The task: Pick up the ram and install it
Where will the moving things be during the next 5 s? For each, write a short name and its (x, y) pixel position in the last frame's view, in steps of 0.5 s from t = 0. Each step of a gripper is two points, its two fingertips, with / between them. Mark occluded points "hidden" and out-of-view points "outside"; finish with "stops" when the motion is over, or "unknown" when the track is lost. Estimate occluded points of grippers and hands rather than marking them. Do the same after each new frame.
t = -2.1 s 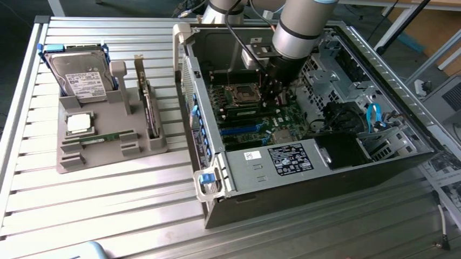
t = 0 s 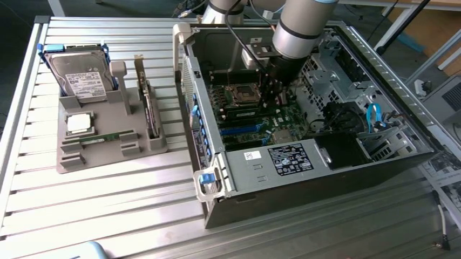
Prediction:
black robot gripper: (263, 109)/(262, 106) (263, 108)/(263, 105) (264, 106)/(264, 103) (266, 104)/(265, 101) (267, 102)/(266, 99) (268, 100)/(267, 97) (269, 98)/(268, 95) (270, 96)/(269, 93) (271, 93)/(271, 90) (273, 91)/(272, 88) (274, 88)/(273, 85)

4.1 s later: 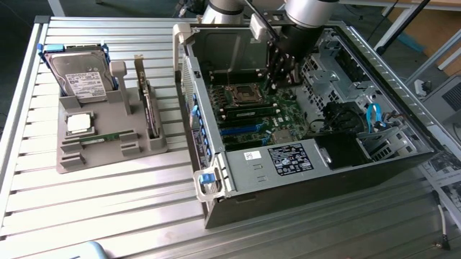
black robot gripper: (272, 93)/(271, 90) (273, 90)/(272, 87) (274, 88)/(273, 85) (275, 86)/(274, 83) (276, 84)/(275, 81) (277, 82)/(276, 80) stops

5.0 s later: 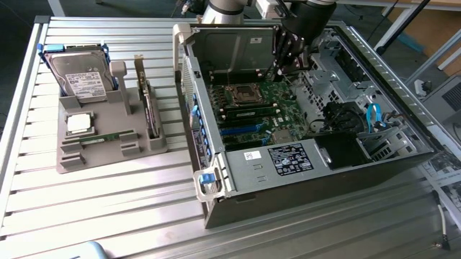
black robot gripper: (277, 80)/(277, 77) (281, 80)/(280, 77) (284, 80)/(283, 77) (288, 80)/(287, 77) (291, 80)/(290, 77) (291, 80)/(291, 77) (292, 81)/(291, 78) (292, 81)/(291, 78) (292, 82)/(291, 79) (291, 84)/(291, 81) (290, 86)/(290, 83)

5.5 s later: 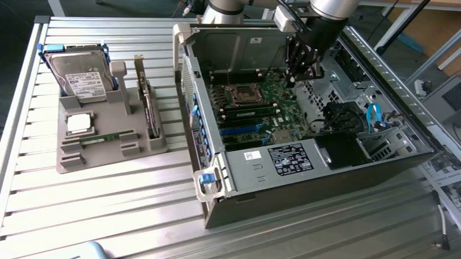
black robot gripper: (290, 87)/(289, 84) (289, 88)/(288, 85) (289, 89)/(288, 86) (288, 90)/(287, 87) (287, 92)/(287, 89) (287, 93)/(286, 90) (286, 95)/(286, 92) (285, 96)/(285, 94) (285, 98)/(284, 95) (284, 99)/(283, 97) (283, 101)/(282, 98)

